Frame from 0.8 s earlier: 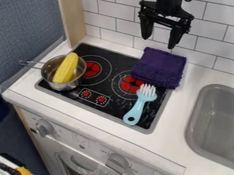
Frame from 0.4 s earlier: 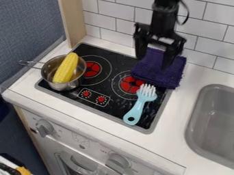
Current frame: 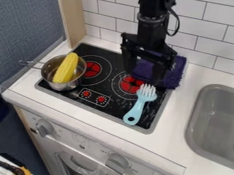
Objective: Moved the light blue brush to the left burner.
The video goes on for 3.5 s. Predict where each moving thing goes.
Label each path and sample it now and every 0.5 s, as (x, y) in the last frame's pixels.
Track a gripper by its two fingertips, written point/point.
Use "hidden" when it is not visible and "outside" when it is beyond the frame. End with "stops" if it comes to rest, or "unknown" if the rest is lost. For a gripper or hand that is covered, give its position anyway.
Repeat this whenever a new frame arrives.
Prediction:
light blue brush: (141, 104) (141, 104) (142, 98) (144, 84) (147, 71) (141, 56) (105, 41) (102, 50)
black robot gripper: (129, 72)/(156, 83) (128, 97)/(156, 107) (130, 105)/(155, 115) (134, 91)/(155, 99) (138, 76)/(154, 82) (134, 61)/(146, 66) (99, 44)/(109, 47) (95, 55)/(106, 57)

